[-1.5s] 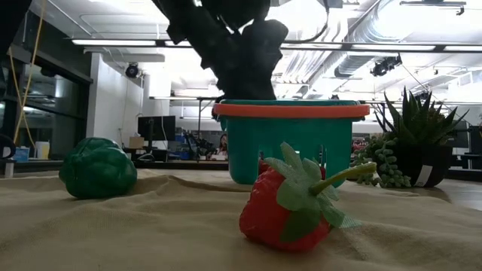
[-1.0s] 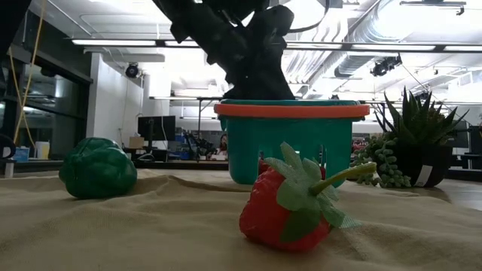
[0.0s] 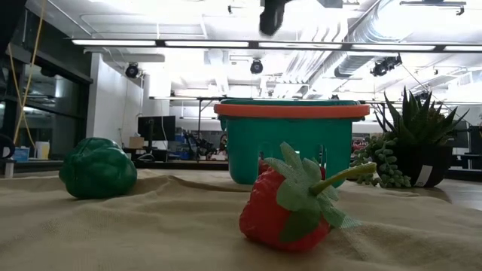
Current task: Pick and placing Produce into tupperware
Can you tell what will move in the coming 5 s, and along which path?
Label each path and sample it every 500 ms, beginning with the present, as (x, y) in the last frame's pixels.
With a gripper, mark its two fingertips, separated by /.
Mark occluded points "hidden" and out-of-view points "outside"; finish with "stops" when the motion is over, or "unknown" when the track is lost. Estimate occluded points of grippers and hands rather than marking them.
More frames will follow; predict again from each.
robot's right gripper: outside outside outside outside outside/(391, 5) outside outside outside outside outside outside

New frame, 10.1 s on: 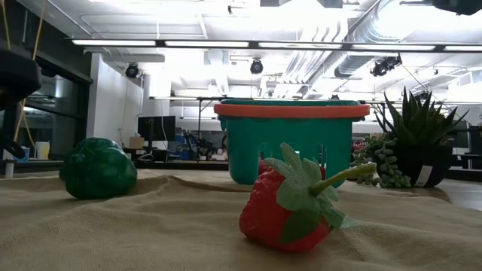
robot's left gripper: outside outside outside outside (79, 107)/(51, 105) (115, 74)/(115, 74) (113, 111)/(100, 104) (104, 113)/(121, 96) (96, 137)/(139, 130) (68, 153)/(136, 152) (63, 190)/(134, 196)

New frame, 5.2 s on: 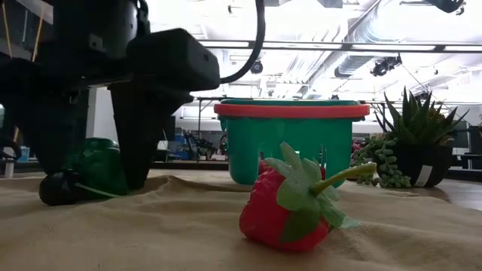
green bell pepper: (98, 169) (96, 169) (97, 169) (98, 169) (97, 169) (97, 169) (96, 148) (146, 59) (208, 31) (243, 38) (260, 55)
robot's left gripper: (71, 191)/(140, 197) (89, 188)/(147, 192) (94, 189)/(138, 193) (96, 189)/(136, 192) (95, 189)/(132, 193) (95, 189)/(132, 193) (96, 172)/(133, 174) (141, 93)/(176, 82) (214, 45)/(247, 24) (241, 61)/(264, 47) (252, 74)/(264, 64)

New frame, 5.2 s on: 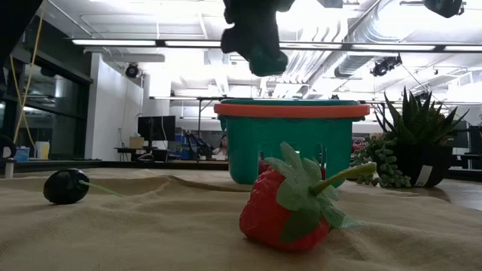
green bell pepper: (267, 58) (272, 83) (272, 123) (274, 128) (275, 135) (276, 144) (277, 154) stops
robot's left gripper: (266, 75)/(276, 64) (271, 99)/(277, 90) (265, 126)/(270, 120) (273, 129)/(278, 123) (275, 132)/(280, 127) (277, 141)/(282, 136) (276, 142)/(282, 137) (274, 142)/(281, 137) (262, 136)/(265, 127) (257, 61)/(259, 45) (222, 14)/(224, 1)

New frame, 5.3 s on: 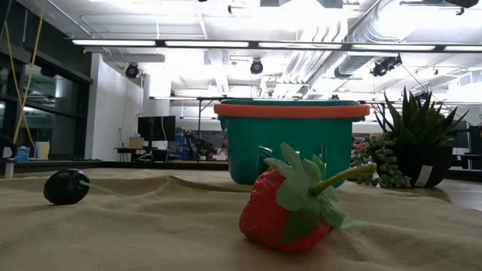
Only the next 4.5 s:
robot's left gripper: (204, 2)/outside outside outside outside (33, 55)/(24, 42) (76, 69)/(63, 61) (108, 95)/(94, 89) (100, 137)/(58, 131) (102, 154)/(45, 158) (102, 171)/(50, 176)

